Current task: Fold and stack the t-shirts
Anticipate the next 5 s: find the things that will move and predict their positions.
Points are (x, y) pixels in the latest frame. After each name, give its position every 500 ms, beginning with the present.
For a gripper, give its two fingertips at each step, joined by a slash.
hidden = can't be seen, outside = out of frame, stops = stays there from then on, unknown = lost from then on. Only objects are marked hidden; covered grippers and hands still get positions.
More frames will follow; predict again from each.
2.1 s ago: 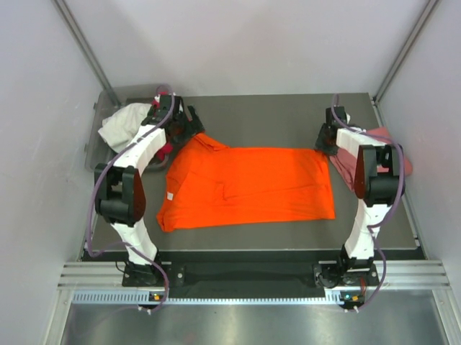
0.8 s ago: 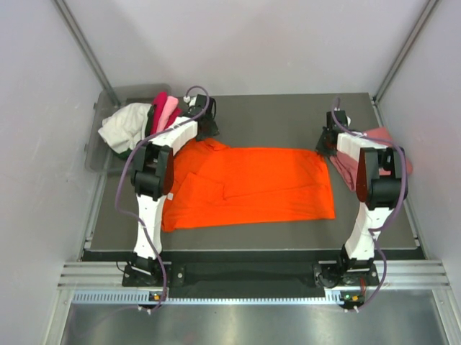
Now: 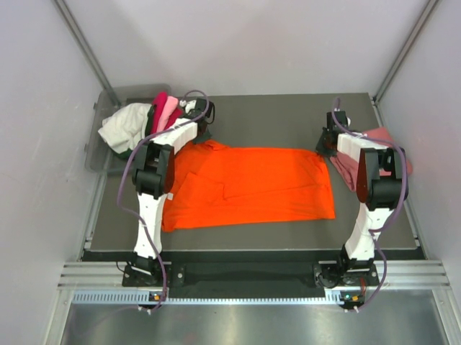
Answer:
orange t-shirt: (243, 186) (243, 186) (245, 186) (246, 187) (248, 191) (250, 195) (252, 197) (253, 199) (251, 200) (249, 200) (246, 200)
robot's left gripper: (198, 142)/(202, 141) (200, 141)/(200, 141) (202, 141)/(202, 141) (196, 140)/(196, 140) (194, 157)/(194, 157) (193, 167)/(193, 167) (187, 182)/(187, 182) (185, 189)/(185, 189) (185, 193)/(185, 193) (187, 195)/(187, 195) (187, 200)/(189, 199)
robot's right gripper: (320, 154)/(320, 154) (320, 153)/(320, 153) (322, 150)/(322, 150) (321, 152)/(321, 152) (323, 156)/(323, 156) (325, 156)/(325, 156) (324, 157)/(324, 157) (324, 161)/(324, 161) (324, 168)/(324, 168) (330, 170)/(330, 170) (334, 181)/(335, 182)

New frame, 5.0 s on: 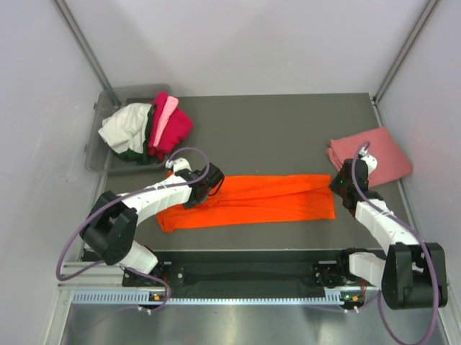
robot's left gripper: (185, 202)/(189, 201) (177, 204)/(190, 197) (156, 196)/(172, 186) (159, 197)/(174, 187) (166, 194)/(178, 187) (162, 198)/(173, 190) (161, 199)/(171, 192) (166, 202)/(176, 195) (166, 203)/(177, 196) (164, 203)/(175, 196) (170, 206)/(180, 199)
robot's right gripper: (334, 181)/(338, 184) (338, 172)/(348, 179) (287, 177)/(299, 180) (250, 187)/(260, 187) (222, 197)/(230, 197) (208, 210)/(213, 210) (205, 208)/(211, 208) (207, 209)/(213, 209) (210, 210)/(210, 210) (214, 214)/(214, 214) (219, 213)/(219, 213)

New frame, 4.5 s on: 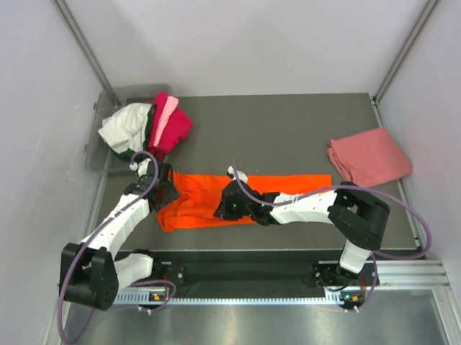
robot's left gripper: (165, 203)/(175, 196) (170, 206)/(180, 199) (171, 208)/(180, 201) (180, 217)/(188, 211) (188, 217)/(188, 217) (186, 218)/(186, 218) (186, 221)/(186, 221) (182, 225)/(182, 225) (167, 228)/(176, 219) (178, 209)/(187, 202) (184, 207)/(190, 203)
robot's right gripper: (215, 214)/(215, 214) (220, 214)/(220, 214) (221, 212)/(223, 212) (222, 214)/(228, 213) (221, 218)/(227, 217) (223, 216)/(223, 216) (224, 218)/(224, 218) (222, 219)/(222, 219) (221, 218)/(230, 216) (243, 205)/(250, 204) (251, 215)/(255, 214)

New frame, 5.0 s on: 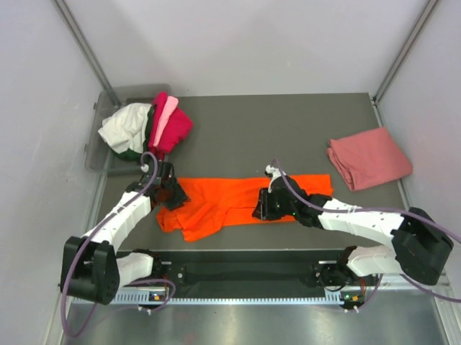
robot's left gripper: (184, 204)/(189, 200) (178, 213)/(183, 209) (176, 213)/(182, 209) (171, 198)/(178, 194) (180, 193)/(185, 190) (181, 189)/(186, 186) (174, 193)/(179, 189) (170, 192)/(175, 188) (167, 195)/(173, 190) (176, 201)/(183, 197) (183, 193)/(190, 191)
robot's right gripper: (253, 214)/(258, 213) (221, 208)/(223, 207) (211, 216)/(212, 216) (220, 200)/(223, 200) (287, 188)/(291, 189) (325, 190)/(328, 191) (333, 200)/(333, 200) (336, 198)/(336, 198) (322, 188)/(322, 188) (316, 196)/(316, 196) (308, 199)/(308, 199)

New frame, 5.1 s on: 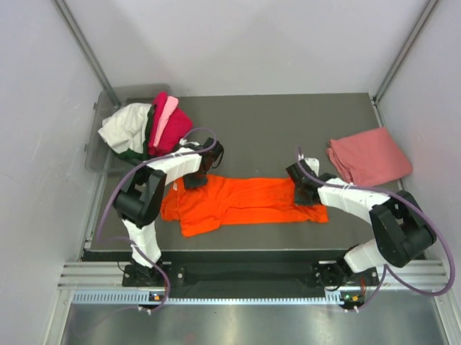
orange t-shirt: (239, 203) (237, 203) (235, 203) (236, 196) (236, 195) (237, 194) (242, 192) (250, 188) (251, 186) (254, 178) (255, 173)
robot's left gripper: (187, 189)/(194, 187) (208, 167)/(213, 167) (228, 147)/(234, 146) (229, 135)/(241, 132) (202, 132)/(219, 127) (192, 168)/(208, 164) (191, 172)/(206, 167) (211, 163)/(224, 157) (227, 145)/(230, 143) (223, 133)/(226, 131) (219, 126)/(228, 121)
robot's right gripper: (302, 202)/(302, 202) (260, 238)/(260, 238) (235, 211)/(240, 210) (262, 166)/(271, 168) (250, 154)/(258, 157) (246, 155)/(250, 157) (263, 153)/(263, 153) (273, 149)/(273, 149) (273, 144)/(273, 144) (272, 134)/(272, 134) (270, 117)/(279, 123)

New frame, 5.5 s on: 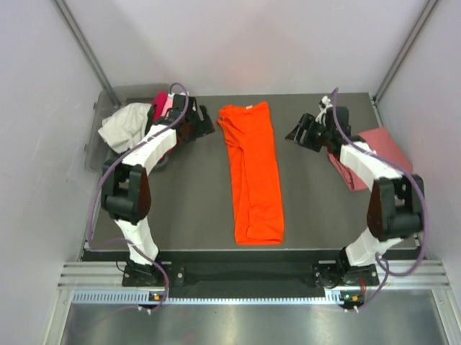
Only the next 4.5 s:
robot's left gripper: (196, 139)/(215, 131) (206, 209)/(223, 205) (224, 231)/(236, 227) (233, 233)/(241, 230) (243, 238)/(243, 238) (236, 241)/(236, 241) (235, 242)/(235, 242) (234, 242)/(234, 242) stops
robot's right gripper: (286, 139)/(298, 144) (281, 218)/(292, 219) (279, 236)/(289, 238) (285, 235)/(285, 235) (288, 238)/(288, 238) (286, 239)/(295, 241) (285, 228)/(292, 229) (285, 226)/(292, 227) (280, 242)/(286, 242) (283, 245)/(283, 245)

